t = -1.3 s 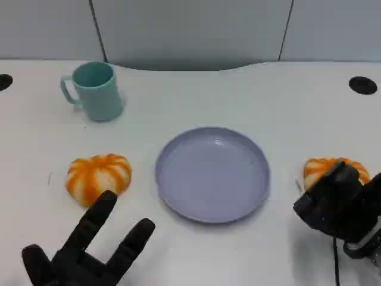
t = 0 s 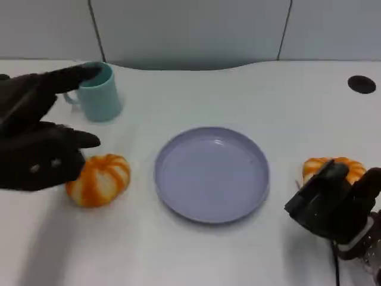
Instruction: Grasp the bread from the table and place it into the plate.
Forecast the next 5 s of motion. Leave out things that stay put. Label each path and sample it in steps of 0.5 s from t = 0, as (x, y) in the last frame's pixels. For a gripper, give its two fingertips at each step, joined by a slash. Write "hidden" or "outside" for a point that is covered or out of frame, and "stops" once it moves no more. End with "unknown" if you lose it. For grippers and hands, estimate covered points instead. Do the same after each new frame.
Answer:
orange striped bread roll: (98, 179) (99, 178) (106, 174) (115, 169) (124, 164) (121, 159) (119, 154) (119, 139) (137, 99) (181, 121) (190, 147)
left gripper: (96, 141)/(98, 70) (116, 174)/(97, 145) (130, 169)/(114, 135) (142, 154)/(135, 104) (155, 138)/(157, 73) (143, 148)/(142, 95) (132, 157)/(127, 116) (124, 157)/(117, 123) (136, 131)/(134, 85) (161, 154)/(171, 105) (98, 177)/(137, 129)
right gripper: (375, 172)/(336, 164) (378, 171)/(339, 160) (376, 167)/(335, 155) (374, 162)/(331, 149) (372, 157)/(326, 144) (373, 161)/(327, 147) (375, 165)/(328, 150) (375, 166)/(329, 151) (371, 160)/(326, 145) (360, 165)/(317, 145) (360, 166)/(320, 147)

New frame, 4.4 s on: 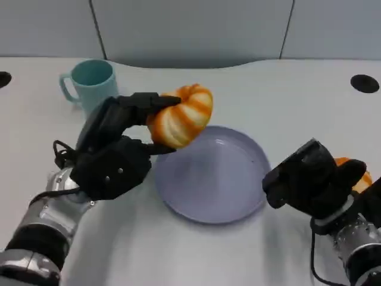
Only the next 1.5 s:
orange striped bread roll: (180, 116) (188, 142) (196, 168) (201, 183)
left gripper: (173, 150)/(178, 100) (111, 172)/(144, 124) (48, 195)/(110, 149) (10, 209)/(90, 163)
right gripper: (360, 164)/(317, 144) (360, 165)/(319, 146) (361, 166)/(322, 148) (361, 167)/(324, 150)

